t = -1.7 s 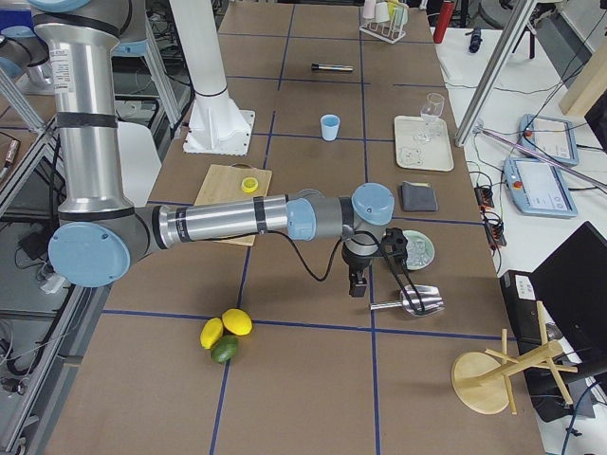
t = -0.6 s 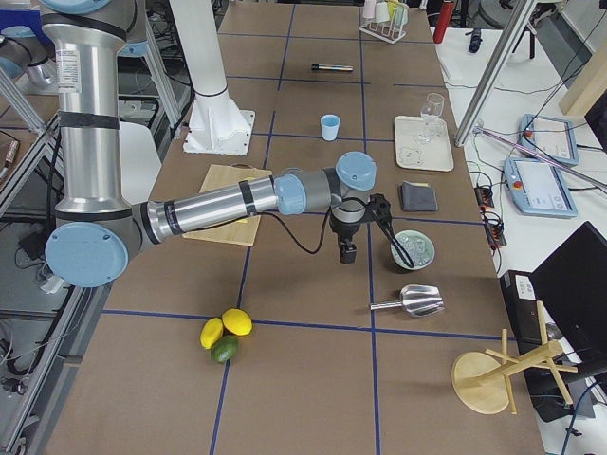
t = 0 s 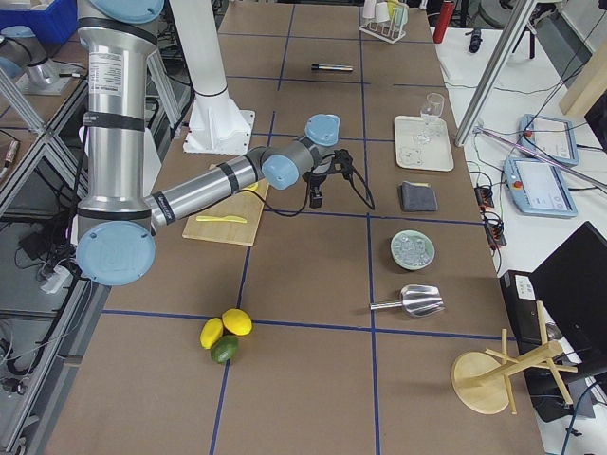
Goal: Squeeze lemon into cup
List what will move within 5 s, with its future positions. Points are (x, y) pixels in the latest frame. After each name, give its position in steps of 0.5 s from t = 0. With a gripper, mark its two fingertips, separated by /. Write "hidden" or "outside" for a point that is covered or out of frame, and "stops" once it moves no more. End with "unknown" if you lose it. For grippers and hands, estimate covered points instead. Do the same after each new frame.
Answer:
lemon slice: (249, 184) (249, 184) (249, 184) (249, 184) (249, 184) (250, 184) (252, 183) (255, 179) (261, 170) (267, 160) (288, 142)
robot's right gripper: (307, 182)/(312, 206) (271, 163)/(275, 183) (248, 170)/(249, 189) (246, 171)/(245, 189) (248, 173)/(247, 191) (249, 177)/(248, 194) (249, 180)/(249, 193) (252, 178)/(251, 189) (256, 176)/(256, 180) (264, 166)/(264, 171) (287, 141)/(287, 147)

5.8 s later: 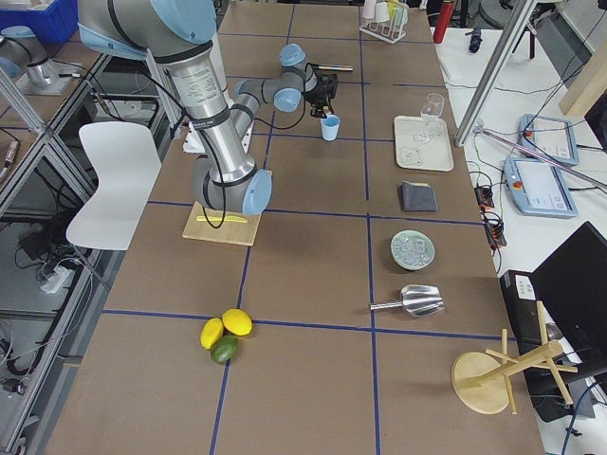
robot's left gripper: outside/(350, 5) outside/(349, 5) outside/(349, 5) outside/(350, 6) (351, 21)/(348, 28) (346, 48)/(346, 56) (343, 62)/(342, 70) (341, 64)/(341, 71) (341, 66)/(341, 72) (342, 68)/(342, 70) (350, 67)/(349, 69)
robot's right gripper: (326, 110)/(325, 118) (331, 112)/(329, 120) (331, 109)/(329, 121) (332, 106)/(328, 122) (335, 114)/(329, 133) (334, 150)/(329, 171) (332, 166)/(328, 188) (332, 167)/(328, 189) (331, 164)/(328, 186) stops

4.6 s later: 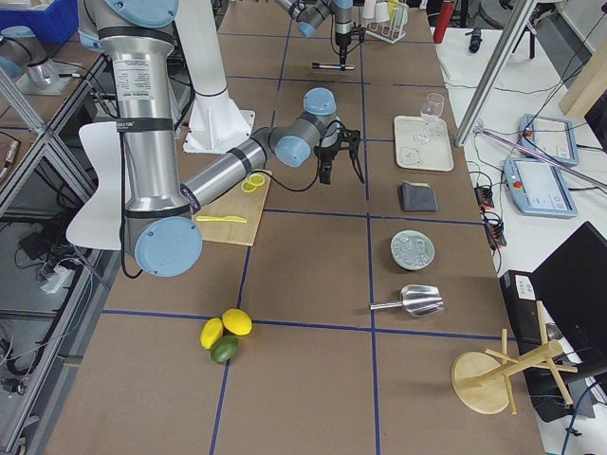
metal muddler with black tip: (333, 66) (338, 72) (341, 79) (343, 85) (345, 88) (346, 91) (344, 97) (342, 102) (340, 108) (344, 96) (349, 83)
robot's left gripper: (342, 67)/(342, 70) (351, 68)/(350, 71) (353, 78)/(351, 81) (356, 75)/(354, 78) (356, 79)/(354, 82) (354, 84)/(352, 87) (353, 89)/(351, 92) (351, 98)/(349, 101) (349, 101)/(347, 104) (349, 99)/(347, 102) (358, 74)/(356, 76)
robot's right gripper: (331, 161)/(327, 183) (331, 159)/(327, 181) (332, 160)/(328, 182) (333, 160)/(329, 183) (334, 161)/(331, 183) (337, 169)/(333, 192) (337, 178)/(335, 202) stops

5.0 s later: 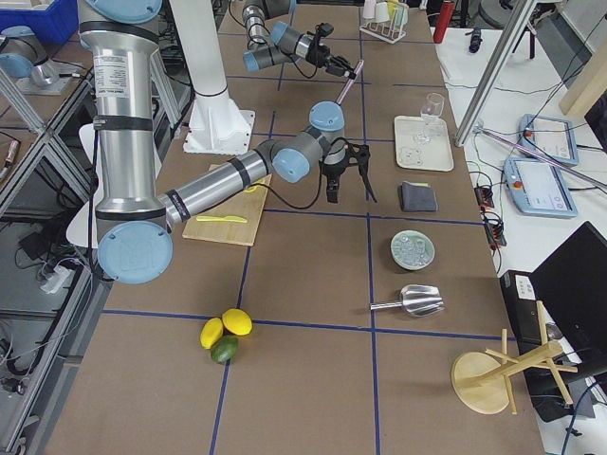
metal muddler with black tip: (349, 83) (345, 75) (340, 66) (336, 57) stops
robot's left gripper: (358, 75)/(356, 77) (366, 67)/(363, 69) (364, 65)/(362, 66) (348, 59)/(346, 61) (344, 60)/(342, 63) (344, 59)/(343, 62) (344, 56)/(343, 60) (343, 56)/(343, 59) (343, 55)/(342, 60) (346, 49)/(345, 58) (361, 18)/(359, 28)
robot's right gripper: (336, 178)/(334, 201) (336, 180)/(334, 203) (336, 180)/(334, 204) (336, 181)/(334, 205) (336, 183)/(334, 206) (336, 182)/(334, 206) (336, 181)/(334, 204) (336, 178)/(334, 202) (336, 178)/(334, 202) (337, 178)/(334, 202) (348, 192)/(346, 218)

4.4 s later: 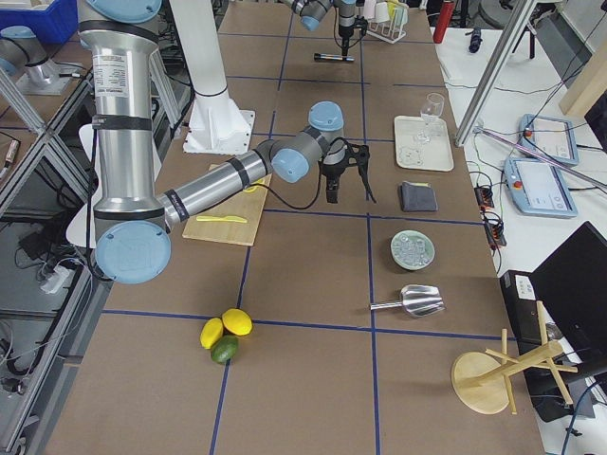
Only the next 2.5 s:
robot's left gripper: (345, 50)/(343, 60) (360, 23)/(359, 33) outside/(356, 1) outside outside outside
robot's right gripper: (336, 178)/(334, 202) (345, 187)/(343, 212) (356, 235)/(359, 264) (347, 259)/(353, 290) (345, 257)/(350, 289) (343, 257)/(348, 288)

